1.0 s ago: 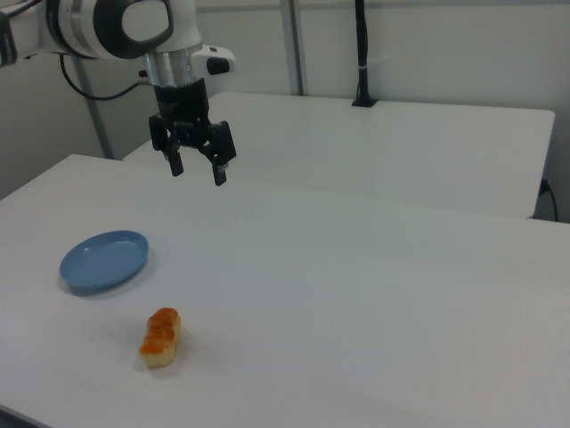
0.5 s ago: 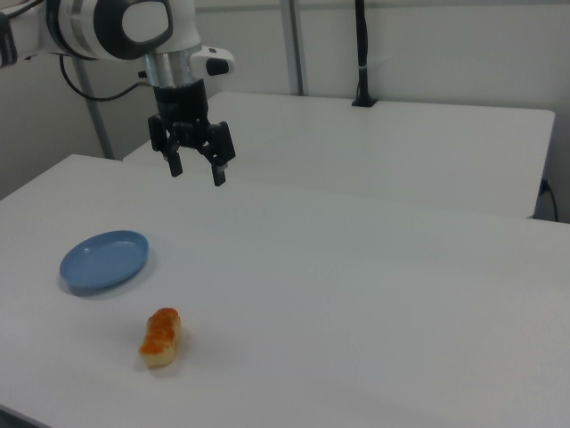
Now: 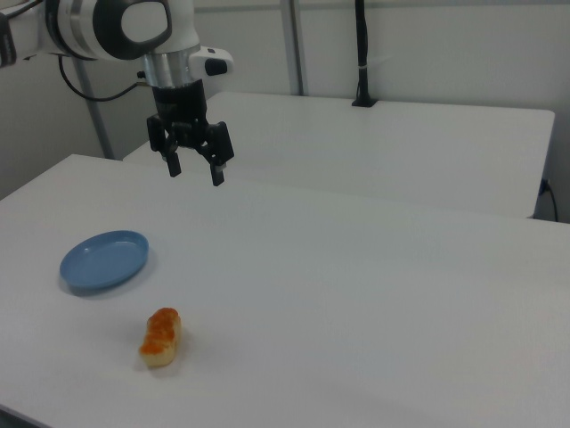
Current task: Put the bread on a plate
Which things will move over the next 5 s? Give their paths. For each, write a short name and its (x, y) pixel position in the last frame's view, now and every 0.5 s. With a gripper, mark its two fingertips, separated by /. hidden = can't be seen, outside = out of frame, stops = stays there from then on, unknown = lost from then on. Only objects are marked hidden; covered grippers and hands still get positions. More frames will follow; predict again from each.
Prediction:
golden bread roll: (160, 337) (160, 337) (160, 337) (160, 337) (160, 337) (161, 336) (162, 335) (163, 334) (163, 294) (158, 259) (137, 258)
gripper: (217, 184)/(177, 176) (184, 202)/(142, 196) (180, 258)/(136, 256) (185, 300)/(141, 300) (182, 314)/(138, 315) (183, 332)/(140, 334) (176, 338)/(148, 339) (169, 338)/(158, 339) (178, 303)/(167, 304) (164, 253)/(154, 253) (135, 255)/(126, 254)

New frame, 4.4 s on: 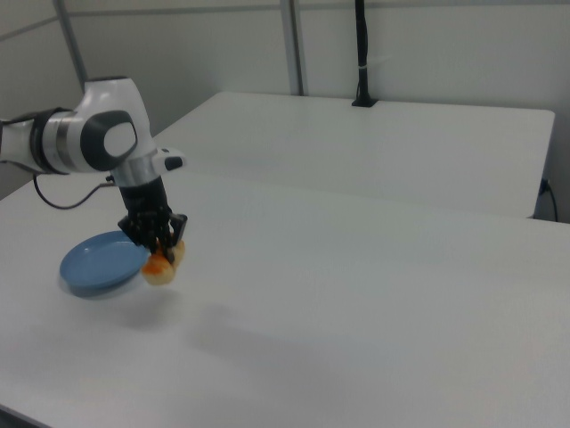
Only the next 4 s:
golden bread roll: (164, 259) (142, 258) (121, 257) (107, 256) (105, 255) stops
gripper: (169, 263)/(159, 263) (144, 254)/(135, 254) (116, 250)/(108, 250) (112, 257)/(104, 256) (104, 255)/(94, 253) (112, 249)/(85, 244) (115, 221)/(87, 215) (147, 188)/(116, 182) (186, 185)/(152, 178)

